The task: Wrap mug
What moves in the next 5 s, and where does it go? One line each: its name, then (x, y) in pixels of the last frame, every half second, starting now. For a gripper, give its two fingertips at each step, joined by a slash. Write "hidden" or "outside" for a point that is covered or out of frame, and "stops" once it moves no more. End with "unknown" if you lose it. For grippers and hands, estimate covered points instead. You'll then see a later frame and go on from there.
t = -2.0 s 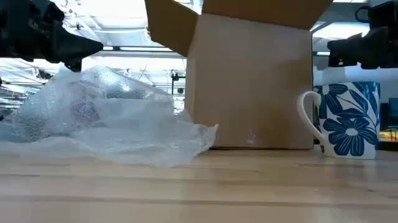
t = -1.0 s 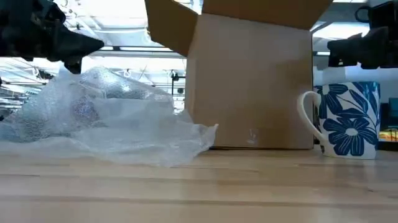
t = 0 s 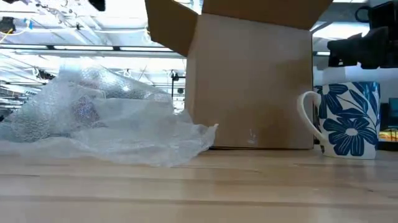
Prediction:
blue floral mug: (345, 120) (345, 120) (345, 120) (345, 120) (345, 120) (345, 120) (346, 120) (348, 120) (350, 120) (373, 81) (386, 74)
left gripper: outside outside (230, 76)/(225, 75) (280, 36)/(268, 40) (298, 71)/(283, 77) (302, 77)/(286, 84) (308, 84)/(293, 90) (316, 92)/(304, 95) (325, 100)/(314, 101) (356, 55)/(345, 58) (387, 31)/(376, 35)

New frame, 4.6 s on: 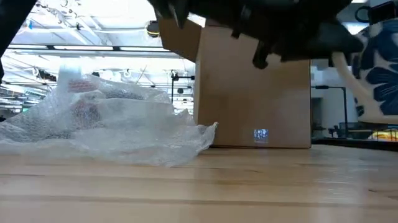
blue floral mug: (378, 73) (385, 78) (381, 96) (376, 105) (374, 108) (372, 111) stops
left gripper: (362, 46)/(351, 50) (385, 36)/(374, 41) (372, 61)/(359, 66) (324, 79)/(314, 81) (233, 88)/(230, 87) (143, 96)/(147, 92) (121, 131)/(135, 132) (97, 120)/(139, 138) (134, 130)/(142, 128) (115, 141)/(146, 143) (99, 150)/(148, 155)

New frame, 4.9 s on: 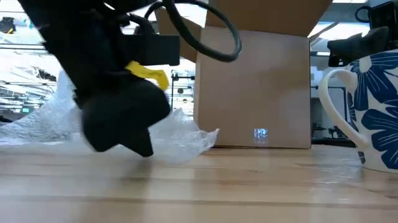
clear bubble wrap sheet: (108, 125) (109, 101) (111, 77) (123, 71) (144, 78) (155, 96) (190, 108) (196, 111) (196, 112) (196, 115) (177, 155)
left gripper: (99, 150)/(148, 155) outside outside outside outside outside (177, 40)/(171, 37) (143, 58)/(146, 54) (134, 59)/(138, 55) (165, 90)/(171, 90) (120, 83)/(140, 73)

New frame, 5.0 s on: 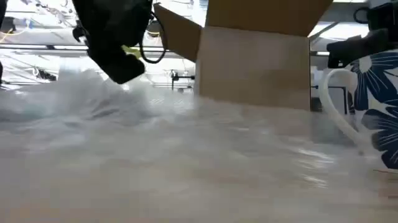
blue floral mug: (372, 111) (372, 111) (372, 111) (372, 111) (372, 111) (372, 111) (372, 111) (372, 111) (372, 111) (369, 92) (366, 73)
clear bubble wrap sheet: (177, 155) (165, 167) (173, 170) (180, 170) stops
left gripper: (120, 83)/(140, 73) (139, 88)/(160, 57) (153, 139)/(159, 132) (204, 116)/(215, 59) (218, 36)/(216, 32) (170, 26)/(168, 22) (175, 37)/(175, 32) (177, 37)/(176, 32) (173, 35)/(173, 30) (169, 34)/(169, 29) (165, 32)/(165, 27)
right gripper: (328, 46)/(332, 49) (328, 46)/(332, 49) (328, 46)/(332, 49) (328, 46)/(332, 49) (328, 46)/(332, 49) (328, 45)/(342, 50) (348, 22)/(367, 37) (372, 15)/(396, 15) (361, 22)/(394, 12) (359, 20)/(389, 12) (358, 19)/(383, 12)

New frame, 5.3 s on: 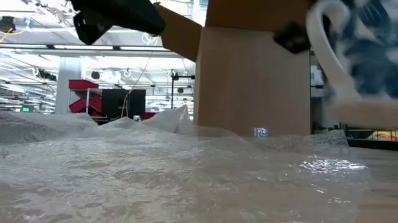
blue floral mug: (364, 62) (230, 30) (182, 92) (169, 104) (159, 107) (162, 107) (174, 108) (186, 108) (183, 107) (166, 107) (160, 106)
clear bubble wrap sheet: (180, 170) (180, 170) (180, 170) (179, 170) (179, 170) (181, 170) (191, 171) (200, 172) (196, 170) (165, 165) (144, 160)
left gripper: (162, 32)/(163, 27) (73, 37)/(68, 36) (11, 64)/(6, 63) (27, 65)/(17, 67) (44, 58)/(36, 59) (87, 44)/(84, 41) (114, 64)/(113, 61) (86, 64)/(94, 61) (44, 118)/(80, 119) (23, 133)/(61, 138) (31, 98)/(58, 107)
right gripper: (358, 19)/(379, 12) outside (199, 64)/(208, 64) (185, 72)/(194, 74) (197, 73)/(207, 73) (261, 134)/(282, 131) (291, 156)/(310, 158) (299, 155)/(318, 154) (296, 154)/(314, 153) (294, 153)/(313, 152) (292, 152)/(311, 151)

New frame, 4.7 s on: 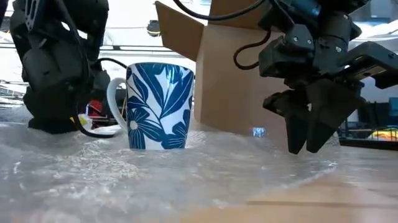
blue floral mug: (156, 107) (162, 105) (165, 105) (162, 106) stops
clear bubble wrap sheet: (146, 162) (142, 158) (144, 158) (153, 164) (163, 170) (163, 170) (163, 170) (163, 169) (161, 167) (160, 164) (156, 156)
left gripper: (32, 127)/(57, 133) (30, 79)/(58, 89) (39, 58)/(65, 69) (68, 80)/(79, 82) (96, 102)/(93, 96) (77, 124)/(80, 120) (68, 126)/(86, 122) (67, 120)/(97, 113) (86, 99)/(109, 81) (104, 78)/(121, 49) (120, 38)/(121, 31)
right gripper: (294, 153)/(312, 152) (291, 151)/(309, 150) (288, 150)/(306, 148) (285, 148)/(302, 146) (281, 146)/(298, 144) (282, 147)/(300, 144) (283, 147)/(300, 145) (282, 147)/(300, 145) (280, 146)/(298, 144) (278, 144)/(295, 142) (277, 144)/(295, 142)

